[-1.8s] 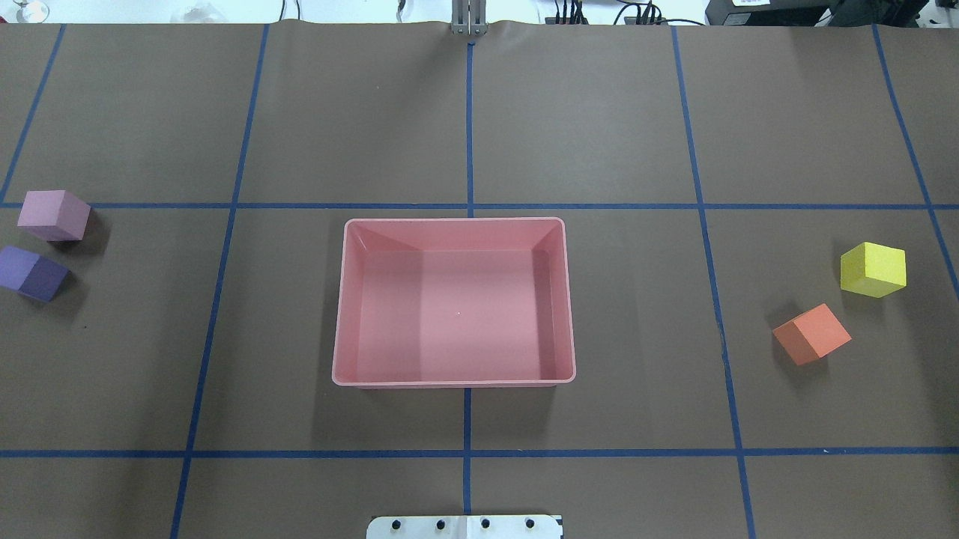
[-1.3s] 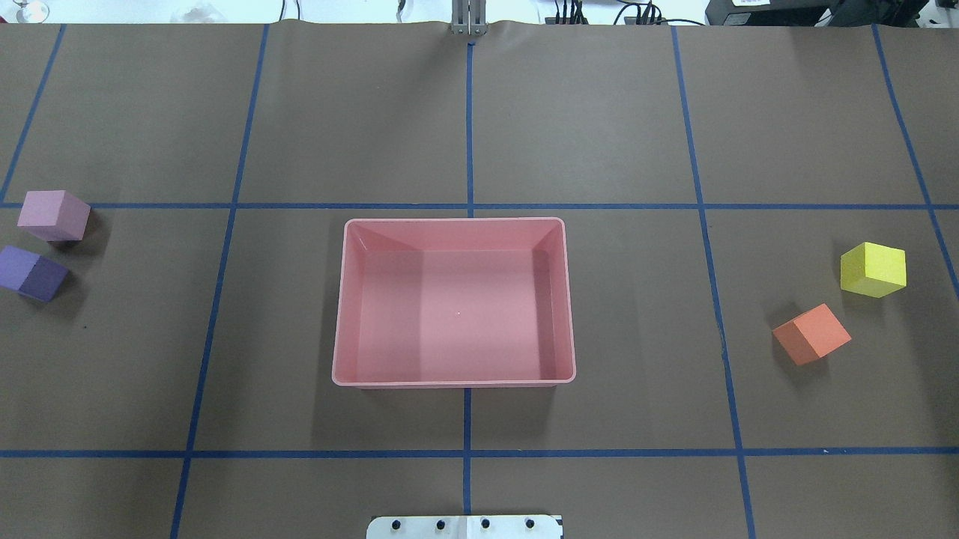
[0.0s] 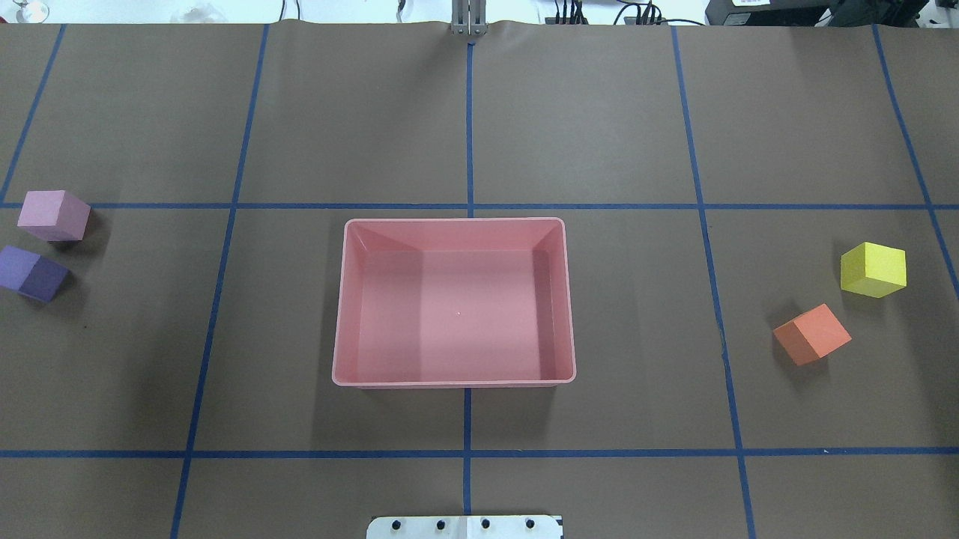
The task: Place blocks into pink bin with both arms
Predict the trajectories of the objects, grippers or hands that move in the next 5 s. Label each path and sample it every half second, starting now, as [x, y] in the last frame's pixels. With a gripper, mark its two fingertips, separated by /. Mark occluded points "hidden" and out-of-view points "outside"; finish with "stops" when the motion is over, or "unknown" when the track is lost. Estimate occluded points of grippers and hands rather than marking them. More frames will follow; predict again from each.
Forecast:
pink block: [54, 216] [54, 216] [54, 216] [58, 217] [68, 211] [116, 181] [278, 216] [336, 266] [395, 317] [406, 326] [406, 326]
robot's left gripper: outside outside/[33, 196] [20, 194]/[73, 198] [36, 205]/[86, 210] [57, 201]/[89, 205] [104, 168]/[138, 170] [269, 202]/[307, 199] [396, 270]/[435, 267] [358, 264]/[424, 269] [242, 212]/[308, 228] [229, 206]/[295, 223]
robot's right gripper: outside outside outside outside outside outside outside outside [957, 238]/outside [893, 277]/[938, 256] [808, 313]/[856, 294]

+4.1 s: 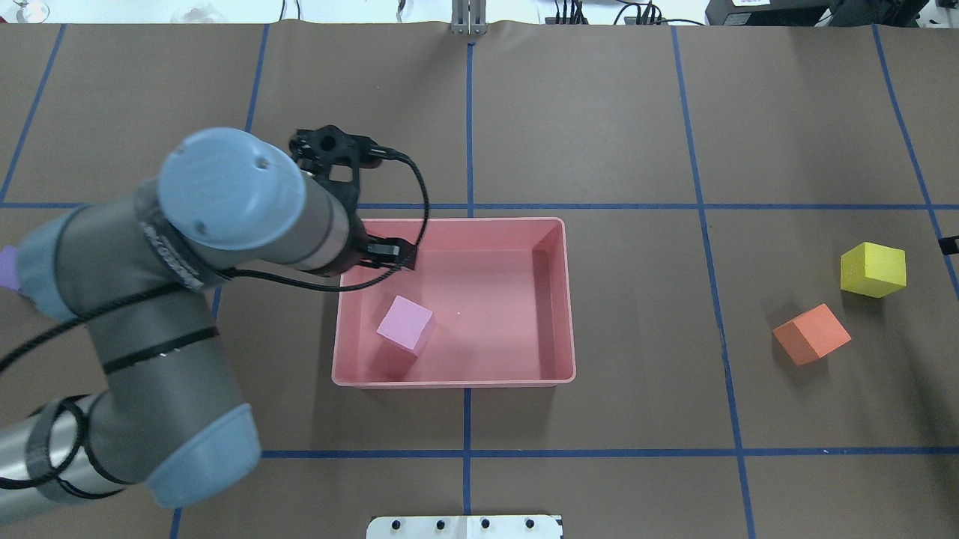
orange block: [811, 334] [811, 334] [811, 334] [811, 334] [810, 333] [766, 305] [660, 260] [590, 254] [532, 259] [489, 264] [489, 264]
robot's left gripper: [332, 252]/[398, 261] [234, 208]/[300, 225] [230, 206]/[295, 224] [231, 207]/[296, 224] [229, 208]/[294, 225] [187, 186]/[250, 209] [72, 167]/[132, 200] [18, 191]/[68, 226] outside/[13, 259] outside outside/[15, 269]
robot's right gripper: [946, 246]/outside [875, 285]/[921, 264] [801, 318]/[850, 298] [790, 337]/[838, 316] [792, 341]/[829, 325] [750, 314]/[782, 303] [636, 249]/[676, 250] [527, 250]/[572, 255] [483, 254]/[549, 262] [531, 206]/[600, 209] [614, 170]/[681, 165]

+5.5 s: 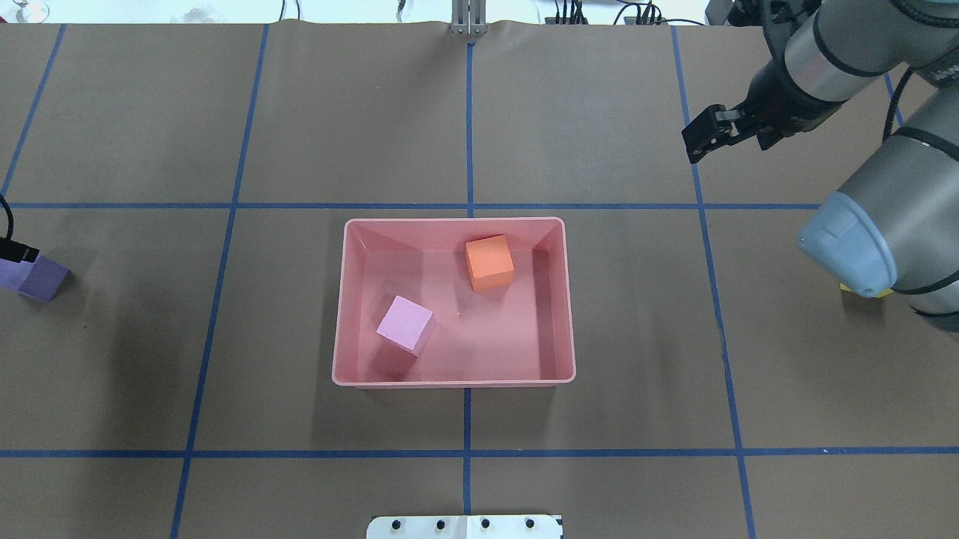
purple block: [31, 274] [31, 274] [32, 274] [34, 275] [82, 243] [135, 207] [242, 229] [380, 285] [465, 320] stops
robot's left gripper: outside/[34, 256] outside/[41, 258] [11, 253]/[55, 272] [20, 265]/[61, 283] [48, 255]/[77, 269] [108, 202]/[140, 211] [263, 200]/[301, 201] [412, 273]/[454, 272] [428, 291]/[495, 292] [403, 282]/[473, 288] [402, 284]/[472, 291]
robot's right gripper: [689, 158]/[754, 146] [724, 156]/[788, 141] [738, 167]/[801, 150] [747, 174]/[809, 156] [782, 165]/[843, 145] [876, 164]/[932, 141] [945, 185]/outside outside outside [931, 235]/outside [882, 242]/[937, 252]

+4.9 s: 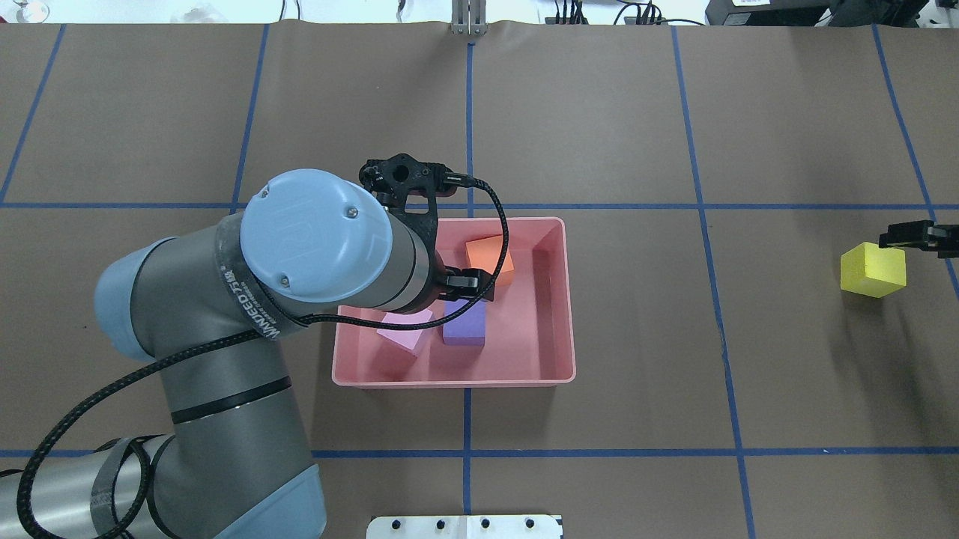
yellow block: [874, 269] [874, 269] [874, 269] [875, 270] [868, 265] [829, 245] [762, 212] [684, 233] [603, 268] [522, 304] [518, 305]
robot's left gripper: [402, 283]/[472, 291] [402, 286]/[472, 293] [402, 286]/[472, 294] [401, 286]/[471, 293] [400, 284]/[470, 291] [332, 249]/[399, 264] [156, 183]/[216, 213] [35, 164]/[91, 199] outside/[50, 202] outside/[20, 201] outside
robot's right gripper: [884, 242]/[939, 251] [869, 247]/[924, 258] [856, 258]/[910, 268] [858, 273]/[914, 280] [855, 274]/[894, 278] [820, 252]/[856, 253] [750, 219]/[787, 221] [617, 214]/[659, 221] [520, 256]/[572, 263] [525, 238]/[593, 243] [654, 140]/[724, 134]

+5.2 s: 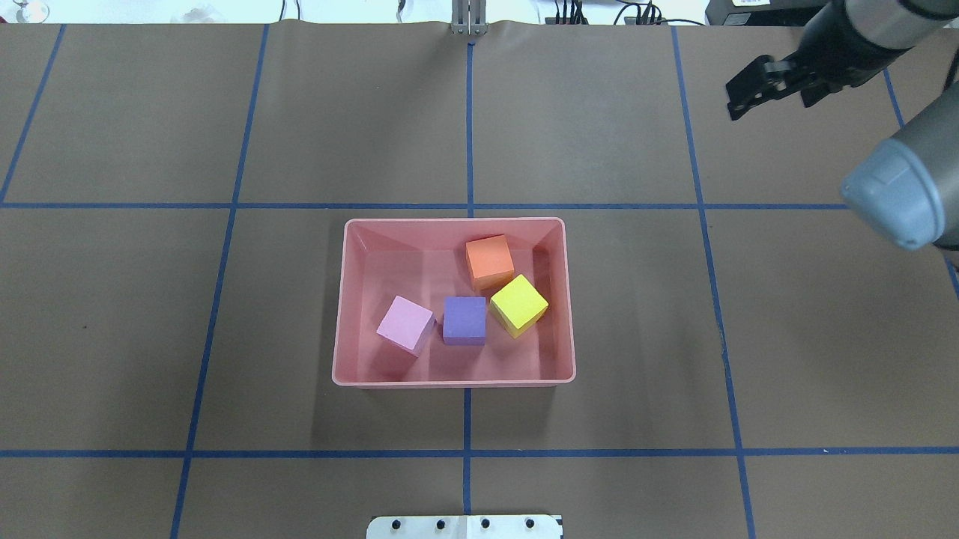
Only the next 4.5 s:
robot's right gripper: [736, 115]/[803, 101] [921, 125]/outside outside outside outside stops

